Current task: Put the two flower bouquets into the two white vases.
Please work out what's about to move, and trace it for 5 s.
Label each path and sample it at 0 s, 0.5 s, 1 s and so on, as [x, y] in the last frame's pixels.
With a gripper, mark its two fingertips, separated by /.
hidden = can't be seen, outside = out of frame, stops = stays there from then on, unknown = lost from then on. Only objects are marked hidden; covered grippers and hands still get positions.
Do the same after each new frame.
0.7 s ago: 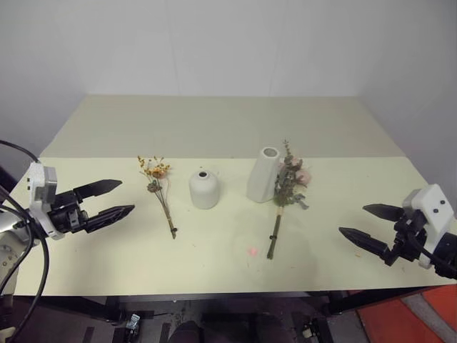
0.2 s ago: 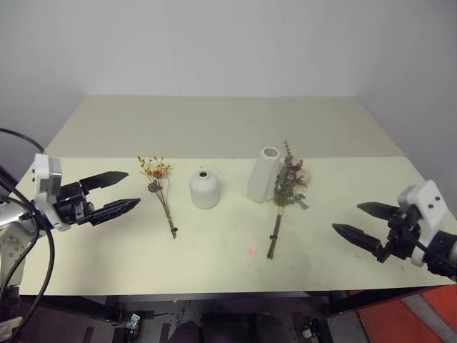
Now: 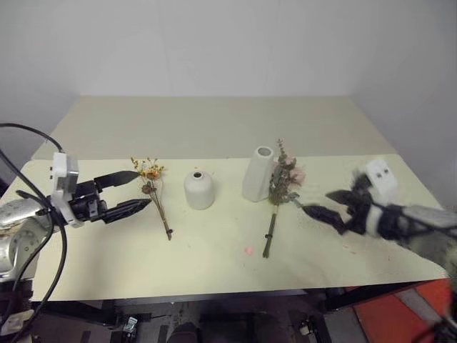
pink rose bouquet: [283, 186] [283, 186] [283, 187] [298, 149] [334, 33] [316, 40] [304, 47] [301, 52] [297, 58] [290, 69] [283, 85]
left gripper: [140, 174]/[151, 200] [146, 178]/[157, 204] [150, 181]/[161, 207] [150, 179]/[161, 205] [150, 172]/[163, 199] [146, 176]/[159, 202] [144, 178]/[157, 204] [144, 178]/[157, 204] [144, 177]/[158, 204] [147, 180]/[160, 202] [155, 185]/[166, 198]
right gripper: [325, 195]/[301, 207] [290, 203]/[274, 211] [277, 206]/[268, 210] [294, 172]/[288, 175] [310, 72]/[304, 71] [293, 77]/[287, 76] [283, 85]/[276, 84] [279, 95]/[273, 94] [276, 105]/[270, 104] [279, 121]/[270, 122] [295, 143]/[278, 151]

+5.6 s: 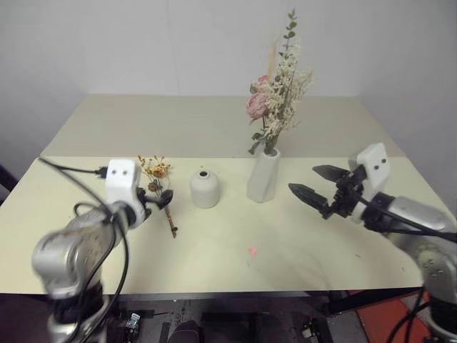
yellow dried flower bouquet: [158, 189] [160, 188] [162, 190] [150, 158] [129, 102] [154, 61] [170, 71] [188, 96] [188, 102] [192, 107] [199, 116]
left gripper: [164, 191]/[172, 193] [171, 191]/[179, 196] [171, 193]/[179, 197] [161, 171]/[167, 172] [145, 131]/[149, 134] [175, 91]/[179, 93] [190, 101]/[193, 104] [199, 124]/[202, 127] [198, 129]/[201, 132] [200, 134]/[203, 137] [204, 141]/[207, 144]
right gripper: [312, 169]/[288, 184] [318, 180]/[296, 198] [326, 185]/[302, 200] [333, 191]/[308, 205] [338, 198]/[313, 214] [326, 197]/[301, 213] [329, 203]/[301, 217] [328, 202]/[300, 216] [329, 201]/[301, 214] stops

